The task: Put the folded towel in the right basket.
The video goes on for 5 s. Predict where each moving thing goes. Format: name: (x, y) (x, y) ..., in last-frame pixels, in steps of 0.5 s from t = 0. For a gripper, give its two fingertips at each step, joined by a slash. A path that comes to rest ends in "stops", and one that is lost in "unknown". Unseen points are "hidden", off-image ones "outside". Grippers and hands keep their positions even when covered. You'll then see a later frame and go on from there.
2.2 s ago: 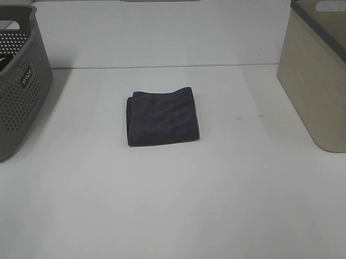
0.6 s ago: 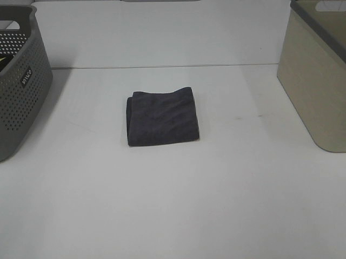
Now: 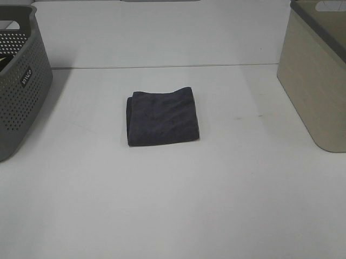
black robot gripper: outside outside outside outside outside outside outside (194, 73)/(222, 78) (191, 86)/(214, 88) (187, 105)/(203, 104) (184, 110)/(195, 107)

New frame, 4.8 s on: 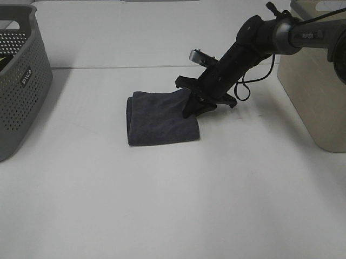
dark grey folded towel: (163, 117) (166, 109) (201, 59) (259, 16) (327, 6) (343, 36) hidden hidden hidden hidden hidden
black robot gripper: (185, 117)/(196, 114) (185, 97)/(194, 94) (207, 33)/(214, 30) outside outside outside outside outside (337, 23)/(345, 24) outside outside

